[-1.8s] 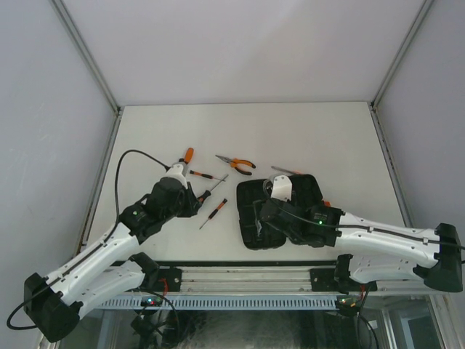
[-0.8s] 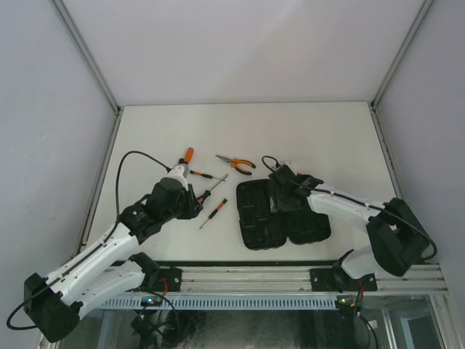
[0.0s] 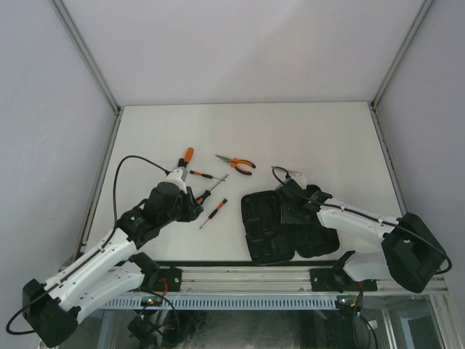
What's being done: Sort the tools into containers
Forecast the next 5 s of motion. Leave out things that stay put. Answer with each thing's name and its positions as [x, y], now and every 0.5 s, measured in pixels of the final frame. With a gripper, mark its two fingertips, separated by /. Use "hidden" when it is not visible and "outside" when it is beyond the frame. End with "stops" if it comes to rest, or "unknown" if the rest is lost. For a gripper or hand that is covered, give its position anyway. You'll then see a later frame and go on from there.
slim silver and orange utility knife: [287, 171] [287, 171] [287, 171] [287, 171] [287, 171] [287, 171] [287, 171] [290, 169] [294, 163] [292, 160] [277, 178]
robot's left gripper: [199, 208]/[201, 208] [194, 209]/[199, 209] [190, 201]/[198, 200] [174, 183]/[188, 182] [171, 181]/[184, 179] [172, 181]/[184, 180] [173, 182]/[185, 181] [173, 182]/[185, 180] [173, 182]/[185, 180] [173, 182]/[185, 180] [179, 179]/[190, 179]
robot's right gripper: [284, 218]/[290, 218] [285, 217]/[291, 217] [282, 192]/[296, 193] [295, 169]/[310, 170] [288, 167]/[300, 165] [282, 168]/[291, 165] [281, 172]/[290, 168] [288, 169]/[290, 168] [293, 161]/[293, 161] [292, 152]/[292, 152] [276, 176]/[276, 176]

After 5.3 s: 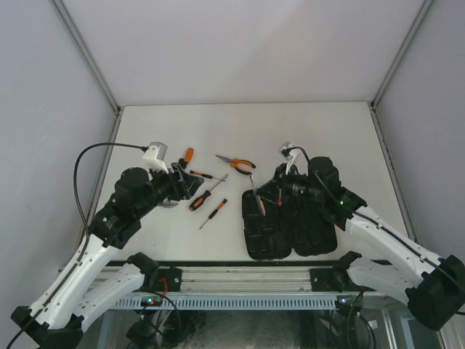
slim silver and orange utility knife: [257, 195] [240, 197] [233, 195] [231, 195] [231, 197] [231, 198] [229, 203] [228, 206] [230, 204] [240, 194] [268, 194]
robot's left gripper: [191, 177]/[202, 178] [207, 178]/[217, 179] [216, 179]/[228, 179] [225, 180]/[232, 180] [231, 181]/[231, 181] [231, 181]/[231, 181] [229, 188]/[229, 188] [228, 190]/[228, 190] [227, 190]/[227, 190] [218, 183]/[222, 193] [201, 189]/[214, 191]
robot's right gripper: [256, 191]/[256, 191] [238, 190]/[238, 190] [232, 190]/[232, 190] [230, 191]/[230, 191] [229, 194]/[229, 194] [229, 196]/[234, 192] [236, 206]/[240, 196] [231, 221]/[231, 208] [227, 219]/[227, 217] [230, 210]/[230, 210] [272, 204]/[273, 204]

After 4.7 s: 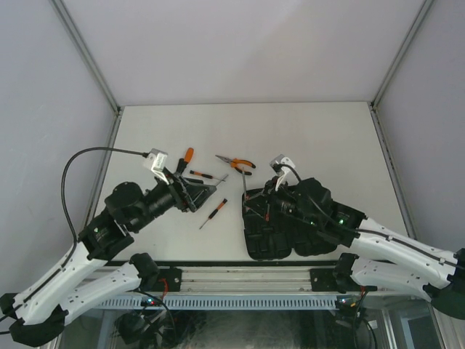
black tool case: [289, 222] [289, 222] [289, 222] [289, 222] [288, 221] [279, 212] [280, 211] [282, 215] stops
slim silver and orange utility knife: [245, 190] [289, 197] [302, 196] [302, 198] [302, 198] [298, 203] [295, 209] [296, 211] [294, 212] [291, 213] [290, 213]
robot's left gripper: [205, 182]/[216, 186] [207, 192]/[217, 193] [229, 209]/[239, 210] [240, 213]/[250, 213] [242, 214]/[247, 213] [235, 206]/[237, 205] [236, 207]/[238, 207] [238, 205]/[240, 206] stops
robot's right gripper: [246, 200]/[246, 200] [291, 206]/[291, 206] [302, 207]/[302, 207] [300, 209]/[300, 209] [301, 209]/[301, 209] [298, 213]/[298, 213] [295, 219]/[295, 219] [297, 219]/[297, 219] [293, 220]/[294, 220] [291, 220]/[291, 220] [289, 221]/[292, 221]

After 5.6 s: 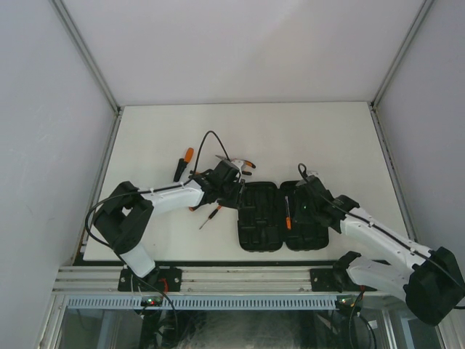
robot's left gripper: [236, 205]/[242, 206] [238, 204]/[243, 205] [240, 204]/[244, 204] [240, 205]/[244, 206] [240, 205]/[243, 205] [241, 205]/[243, 206] [236, 205]/[242, 206] [219, 189]/[228, 190] [207, 192]/[216, 194] stops
robot's right gripper: [293, 216]/[295, 216] [292, 216]/[293, 216] [290, 213]/[291, 213] [291, 213]/[292, 213] [292, 214]/[292, 214] [291, 215]/[291, 215] [293, 214]/[295, 214] [297, 202]/[303, 203] [294, 215]/[295, 215] stops

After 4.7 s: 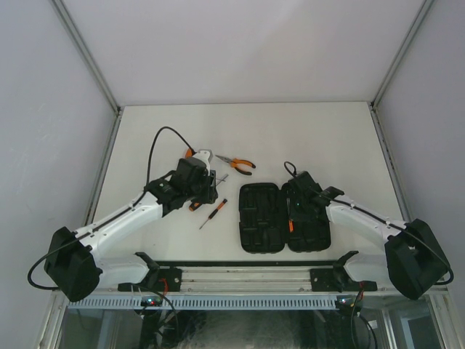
large black and orange screwdriver: [209, 193] [209, 193] [209, 193] [209, 193] [209, 193] [209, 193] [209, 193] [208, 192] [208, 190] [215, 194] [234, 208]
robot's left gripper: [207, 194]/[216, 195] [207, 194]/[216, 194] [197, 189]/[207, 189] [185, 197]/[200, 197] [183, 198]/[201, 199] [185, 199]/[201, 200] [191, 202]/[204, 204] [198, 203]/[205, 204] [202, 189]/[208, 190] [204, 195]/[210, 197] [221, 213]/[226, 217]
robot's right gripper: [290, 218]/[291, 218] [289, 216]/[292, 216] [287, 210]/[295, 211] [292, 201]/[308, 203] [295, 204]/[310, 206] [294, 204]/[308, 207] [296, 203]/[309, 207] [298, 203]/[310, 207] [302, 198]/[314, 202] [287, 198]/[298, 194] [253, 228]/[260, 209]

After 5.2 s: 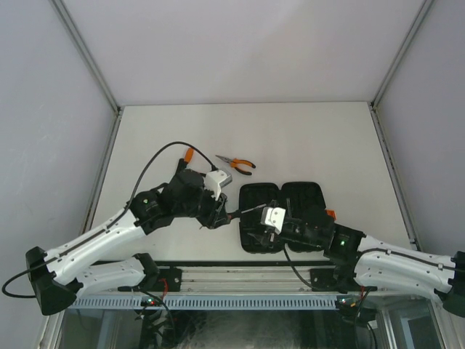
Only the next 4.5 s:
large black and orange screwdriver: [242, 213] [246, 220] hidden [261, 217] [273, 206] [278, 206] [280, 208] [281, 206] [280, 206] [276, 211]
robot's left gripper: [225, 216]/[229, 220] [231, 223]/[235, 228] [231, 223]/[236, 230] [220, 201]/[233, 216] [199, 186]/[216, 195] [202, 193]/[218, 200] [202, 201]/[217, 207] [204, 203]/[219, 208] [202, 203]/[217, 208] [198, 205]/[214, 208]
robot's right gripper: [248, 232]/[253, 211] [239, 232]/[240, 215] [236, 228]/[237, 223] [247, 219]/[248, 215] [271, 195]/[275, 193] [274, 199]/[277, 198] [277, 198]/[281, 198] [281, 195]/[284, 196] [279, 194]/[282, 194] [274, 198]/[278, 198]

